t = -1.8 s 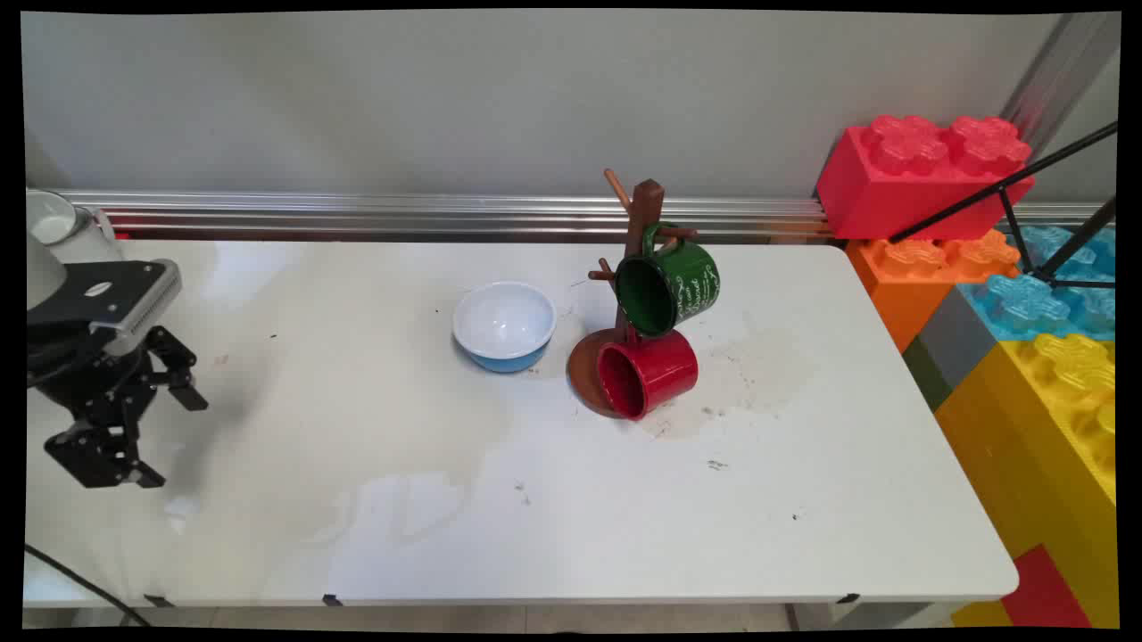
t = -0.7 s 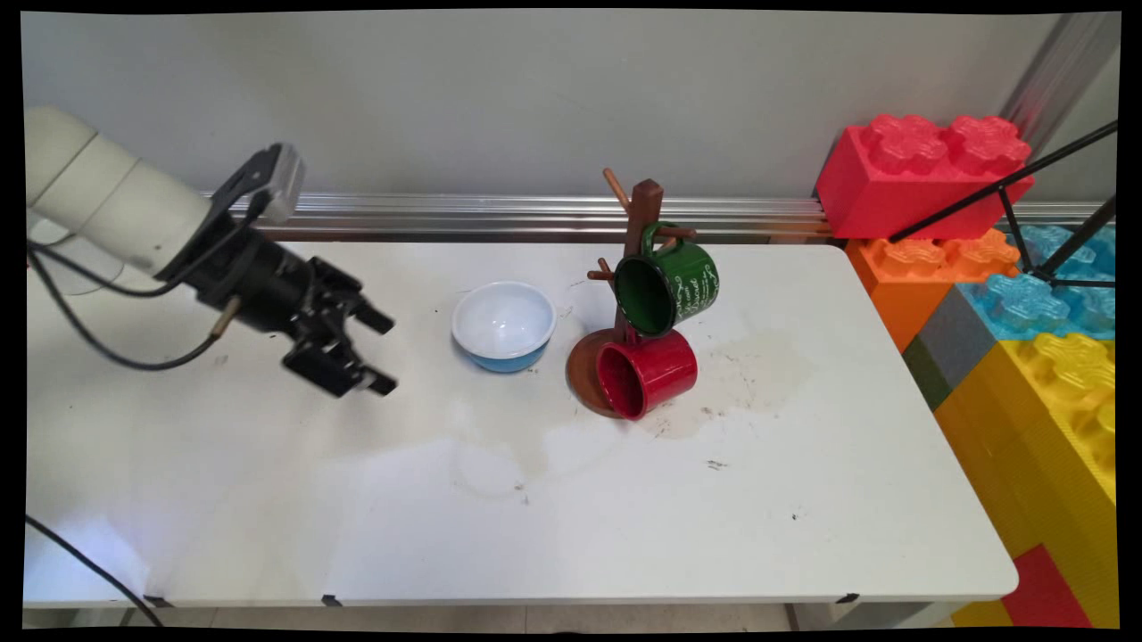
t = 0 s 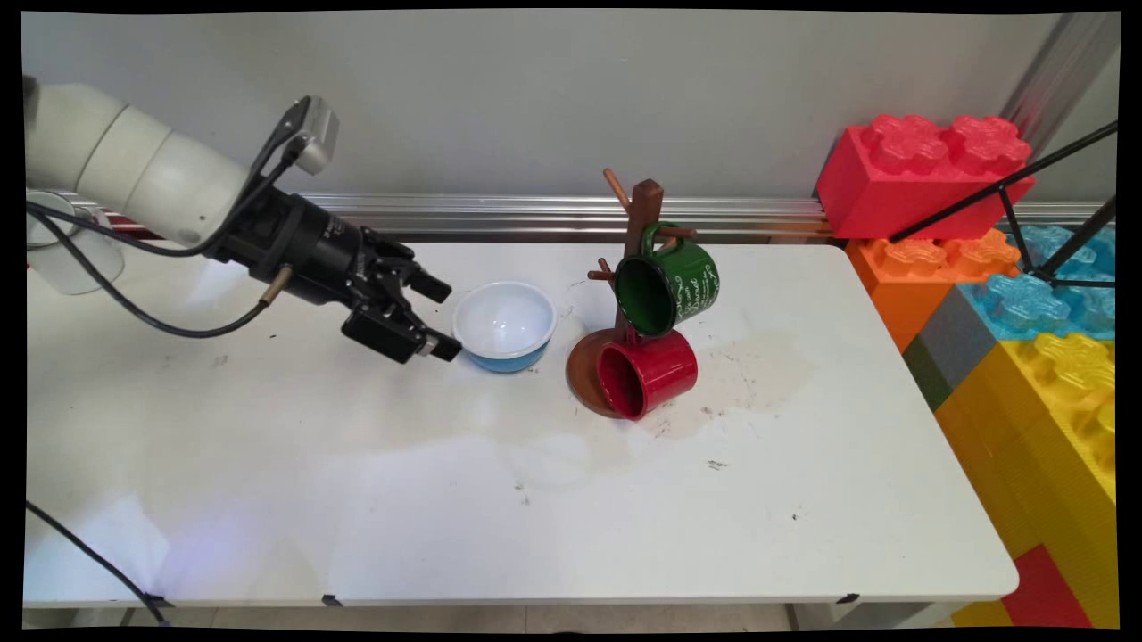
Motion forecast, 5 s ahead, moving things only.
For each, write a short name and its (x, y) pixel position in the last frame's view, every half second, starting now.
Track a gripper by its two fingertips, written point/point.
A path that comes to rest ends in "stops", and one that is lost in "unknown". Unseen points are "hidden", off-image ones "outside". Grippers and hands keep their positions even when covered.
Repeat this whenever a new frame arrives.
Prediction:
black robot gripper: (457, 350)/(448, 292) (511, 342)/(490, 285) (596, 333)/(555, 280) (648, 338)/(602, 286) (676, 343)/(630, 291) (683, 346)/(638, 294) (701, 340)/(651, 292) (715, 336)/(661, 291) (722, 333)/(667, 290) (724, 328)/(670, 287) (726, 322)/(671, 284)

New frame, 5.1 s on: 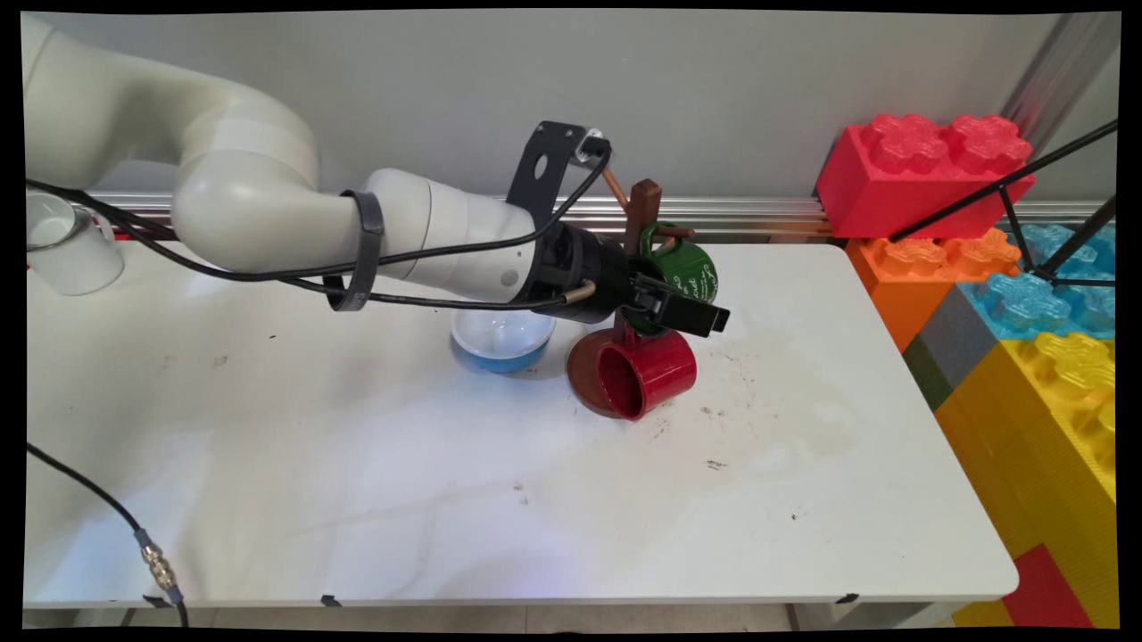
green mug with white lettering: (667, 285) (668, 285) (685, 276) (682, 280) (687, 280) (695, 282) (708, 292) (714, 303) (699, 317) (663, 345) (594, 384)
black robot gripper: (726, 321)/(671, 284) (719, 312)/(675, 284) (698, 305)/(687, 292) (696, 308)/(685, 297) (703, 306)/(692, 296) (715, 306)/(704, 295) (729, 309)/(719, 298) (733, 315)/(723, 304) (716, 330)/(706, 319) (673, 362)/(665, 351) (592, 406)/(592, 394)

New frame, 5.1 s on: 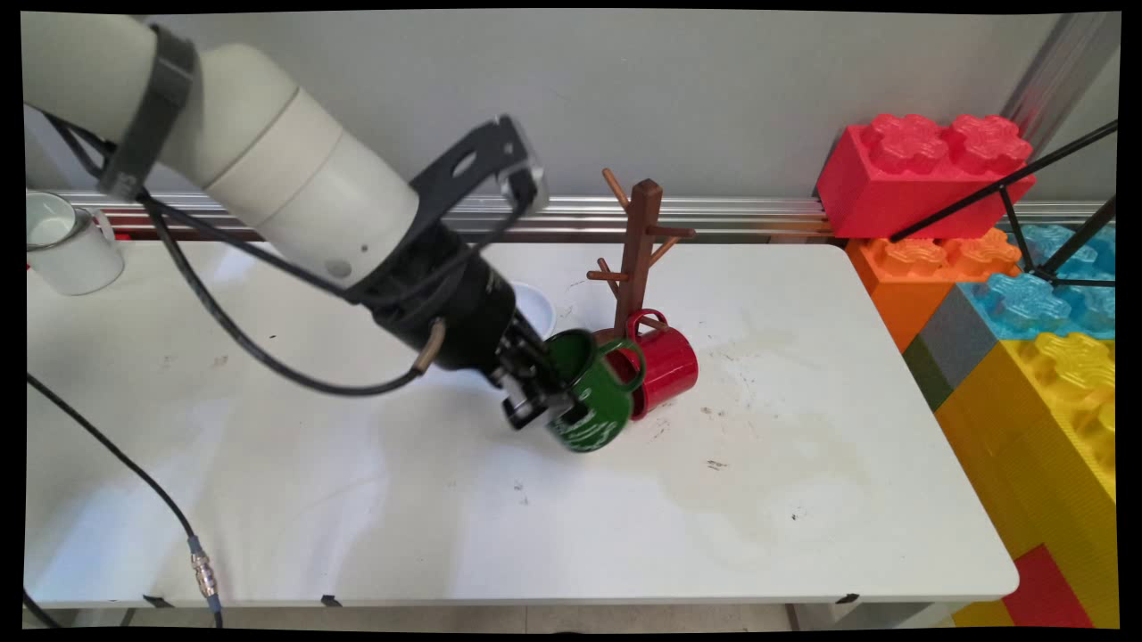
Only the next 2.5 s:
green mug with white lettering: (585, 389) (537, 409) (509, 423) (493, 422) (487, 420) (483, 419)
black robot gripper: (582, 412)/(582, 399) (531, 440)/(533, 430) (500, 453)/(502, 442) (484, 452)/(486, 441) (478, 451)/(480, 440) (474, 450)/(476, 439)

